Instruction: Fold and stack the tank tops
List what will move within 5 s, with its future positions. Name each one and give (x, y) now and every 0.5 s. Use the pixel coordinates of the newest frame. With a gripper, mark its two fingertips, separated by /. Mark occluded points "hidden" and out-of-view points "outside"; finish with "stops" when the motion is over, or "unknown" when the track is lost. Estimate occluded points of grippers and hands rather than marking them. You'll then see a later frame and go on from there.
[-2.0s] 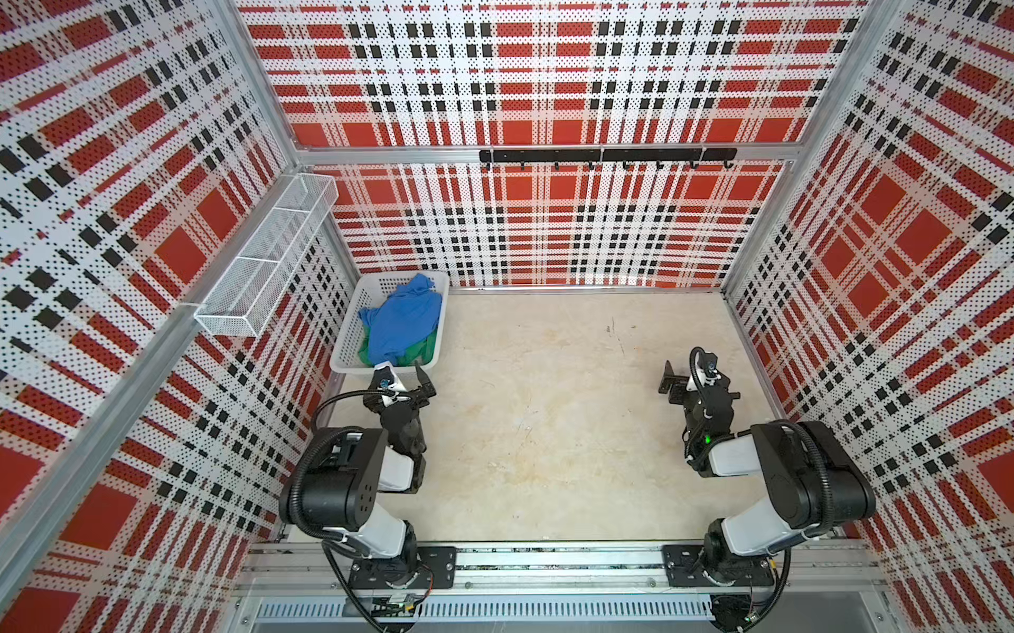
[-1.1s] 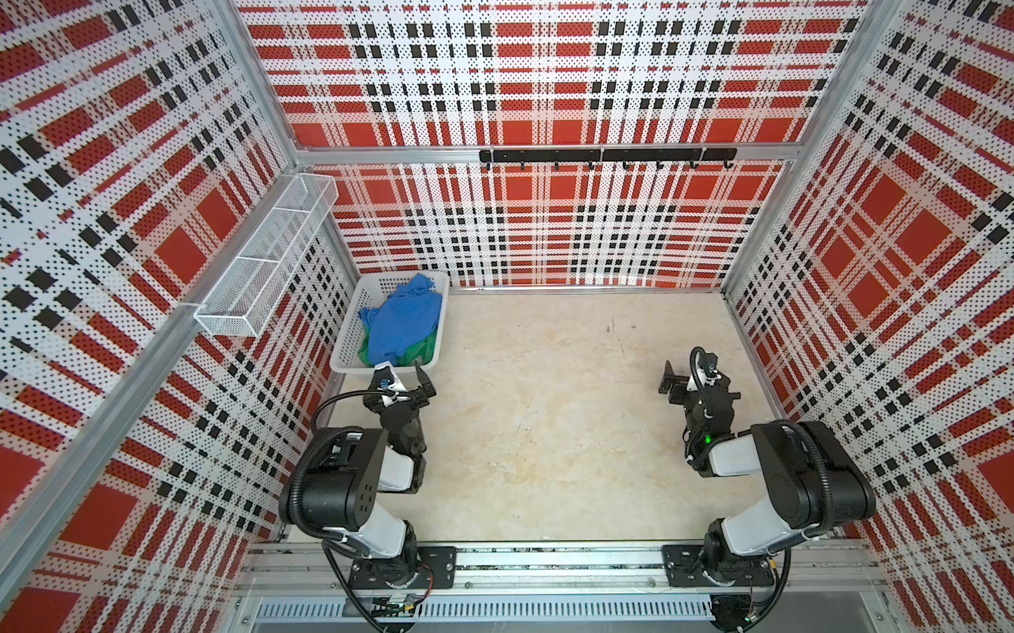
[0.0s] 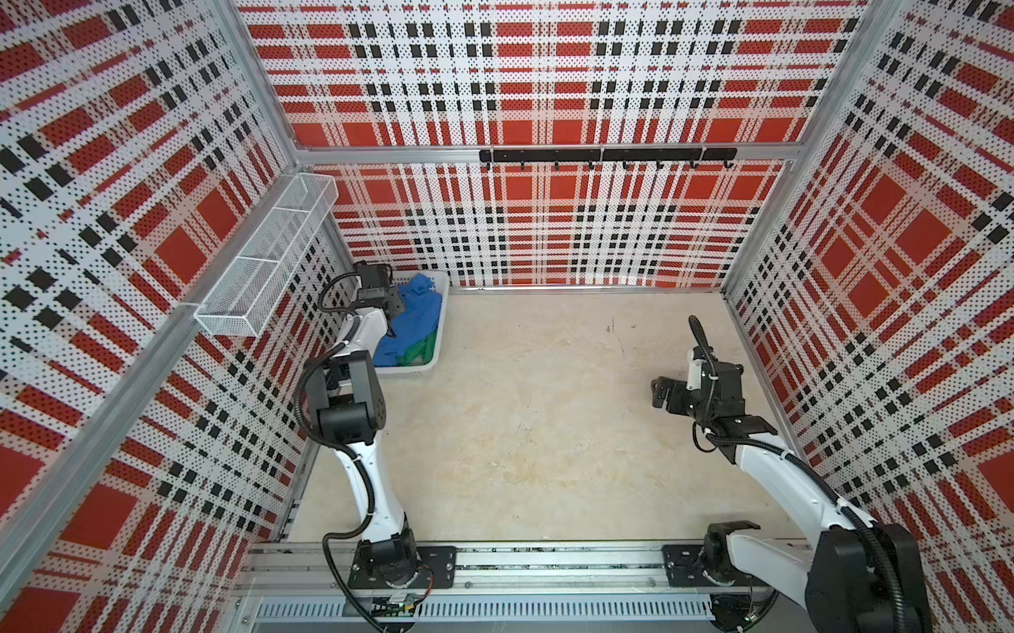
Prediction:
blue tank top: (401, 320) (404, 318) (417, 309) (474, 306) (549, 344) (537, 355) (525, 358) (523, 358) (523, 356) (536, 338) (542, 343)
robot's left gripper: (371, 308)/(395, 299) (395, 322)/(396, 321) (399, 268)/(400, 267) (489, 212)/(491, 213) (515, 311)/(516, 311) (493, 313)/(519, 311) (463, 390)/(478, 385) (466, 381)/(481, 374) (471, 359)/(472, 359) (460, 272)/(461, 272) (465, 282)/(467, 282)
robot's right gripper: (652, 384)/(690, 390) (649, 391)/(686, 398) (648, 384)/(685, 391) (642, 367)/(678, 372) (631, 361)/(665, 364) (606, 352)/(640, 348) (562, 388)/(584, 384) (559, 386)/(583, 382) (569, 383)/(571, 383) (629, 330)/(631, 330) (662, 321)/(664, 321)

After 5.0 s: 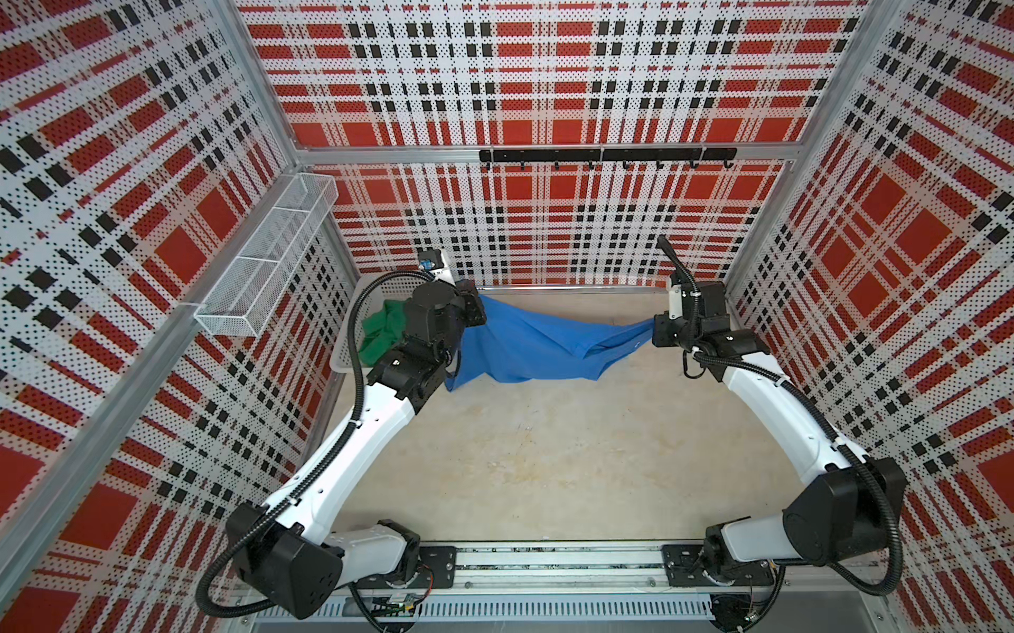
blue tank top: (542, 343) (548, 307) (580, 321) (586, 374) (588, 385) (587, 385) (585, 381) stops
robot's left gripper: (465, 282)/(467, 282) (461, 230)/(462, 230) (506, 332)/(507, 332) (562, 406)/(595, 417) (483, 340)/(498, 338) (495, 352)/(496, 351) (493, 393)/(494, 393) (495, 419)/(507, 414) (485, 428)/(501, 424) (493, 427)/(508, 422) (500, 428)/(501, 428)
robot's right gripper: (662, 321)/(664, 321) (666, 261)/(668, 261) (674, 283)/(675, 283) (687, 309)/(722, 318) (613, 427)/(637, 431) (611, 401)/(625, 404) (621, 365)/(634, 367) (633, 381)/(660, 384) (630, 446)/(651, 452) (616, 465)/(636, 472) (625, 462)/(627, 462)

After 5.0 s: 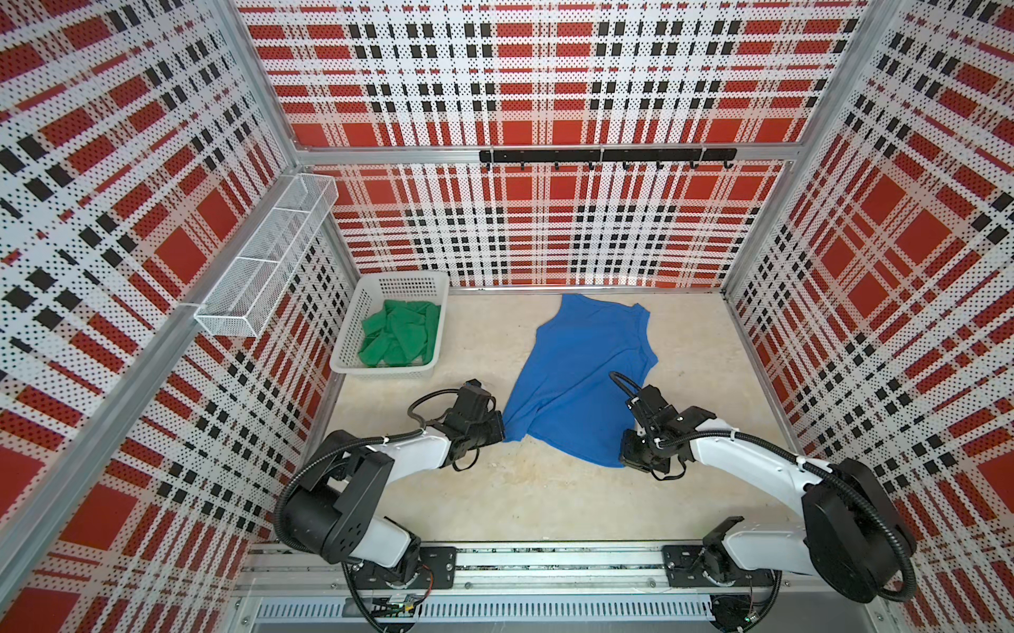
blue tank top: (585, 377) (574, 356) (555, 305) (543, 318) (548, 282) (553, 321) (558, 361) (564, 390) stops
robot's left gripper: (500, 428)/(501, 428) (493, 386)/(494, 386) (462, 235)/(463, 235) (425, 224)/(426, 223) (444, 197)/(445, 197) (444, 225)/(445, 225) (469, 392)/(470, 391) (462, 439)/(484, 429) (476, 431)/(495, 426) (514, 374)/(526, 371) (515, 388)/(526, 385)
robot's right gripper: (625, 462)/(627, 462) (641, 415)/(643, 415) (662, 297)/(664, 297) (675, 263)/(677, 263) (659, 214)/(661, 214) (663, 234)/(665, 234) (653, 382)/(654, 382) (665, 441)/(682, 446) (643, 433)/(661, 436) (619, 443)/(630, 445) (626, 422)/(634, 424)

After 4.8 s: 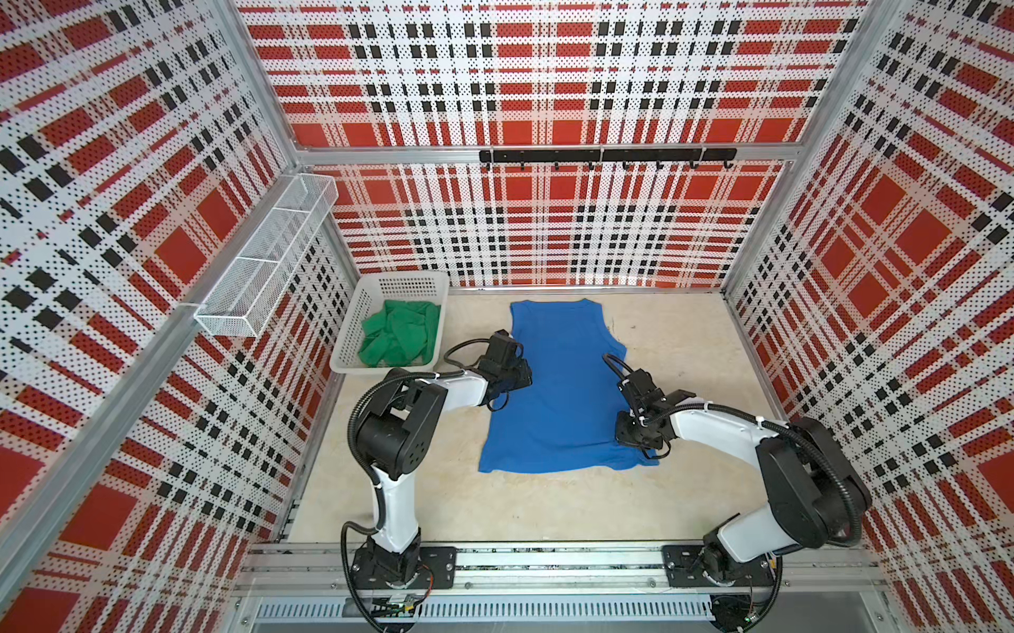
blue tank top: (564, 391) (564, 397) (567, 411) (564, 411) (567, 404) (567, 403) (569, 402) (573, 397) (564, 388) stops
robot's left gripper: (522, 375)/(532, 372) (515, 421)/(525, 417) (515, 364)/(534, 358) (525, 343)/(539, 339) (497, 363)/(509, 357) (487, 358)/(500, 351) (524, 358)/(536, 353) (515, 347)/(526, 342) (511, 340)/(528, 333) (515, 347)/(531, 340) (513, 339)/(529, 332)
robot's right gripper: (623, 437)/(631, 440) (647, 396)/(655, 398) (641, 386)/(659, 388) (620, 450)/(629, 452) (654, 422)/(662, 423) (659, 379)/(670, 381) (650, 443)/(658, 445) (673, 432)/(686, 436) (650, 390)/(659, 392) (621, 345)/(626, 346) (637, 323)/(642, 325)

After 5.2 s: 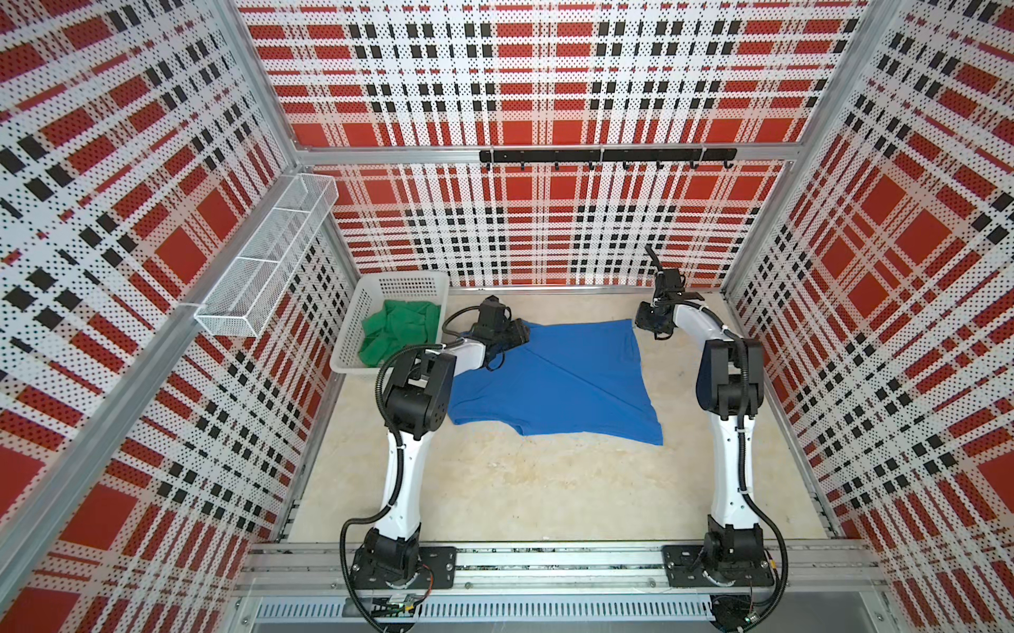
robot's left gripper: (511, 336)/(529, 328) (510, 356)/(530, 349) (505, 364)/(523, 356) (506, 363)/(528, 355) (502, 366)/(527, 362) (495, 441)/(518, 430) (507, 437)/(524, 427) (511, 430)/(519, 425) (514, 427)/(516, 426) (511, 435)/(512, 434) (501, 449)/(502, 449)
robot's right gripper: (639, 322)/(645, 324) (614, 339)/(619, 340) (628, 352)/(637, 354) (633, 344)/(651, 348) (645, 393)/(667, 399) (652, 442)/(669, 450) (649, 436)/(666, 444) (648, 444)/(663, 451) (645, 442)/(655, 447) (655, 447)/(657, 448) (661, 465)/(663, 466)

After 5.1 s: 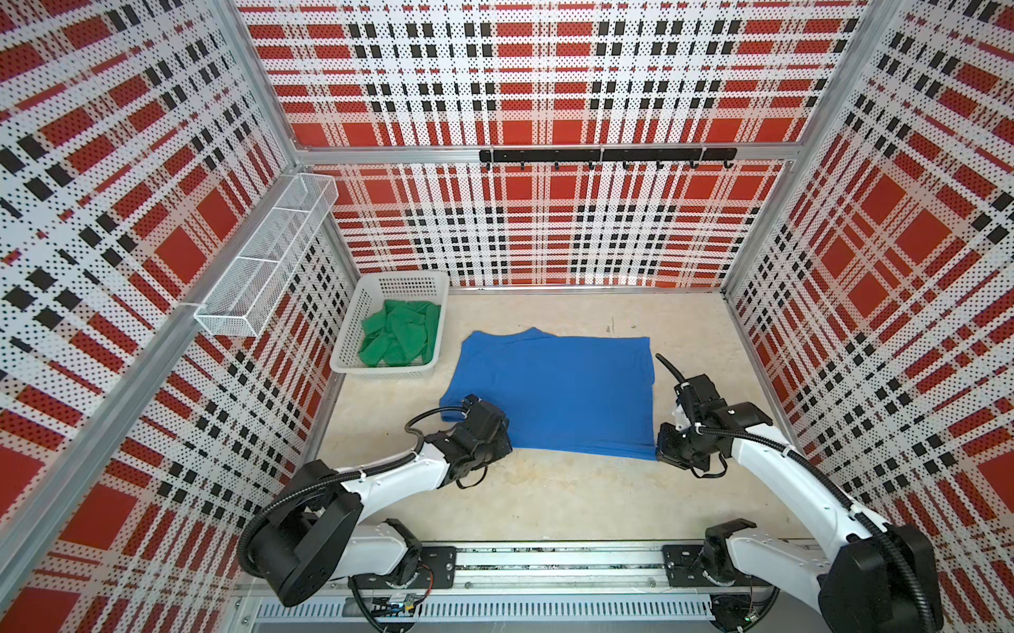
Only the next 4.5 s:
robot's left gripper: (502, 443)/(503, 442) (505, 416)/(506, 415) (504, 400)/(506, 400) (509, 386)/(510, 386) (498, 364)/(519, 361) (527, 384)/(545, 382) (512, 382)/(527, 378) (512, 380)/(527, 377) (508, 379)/(522, 376) (505, 377)/(518, 374)
robot's right gripper: (660, 457)/(662, 458) (660, 438)/(662, 439) (658, 410)/(660, 411) (654, 392)/(655, 392) (647, 383)/(659, 384) (627, 407)/(633, 408) (652, 419)/(658, 420) (636, 406)/(643, 407) (643, 425)/(649, 427) (676, 417)/(683, 419)

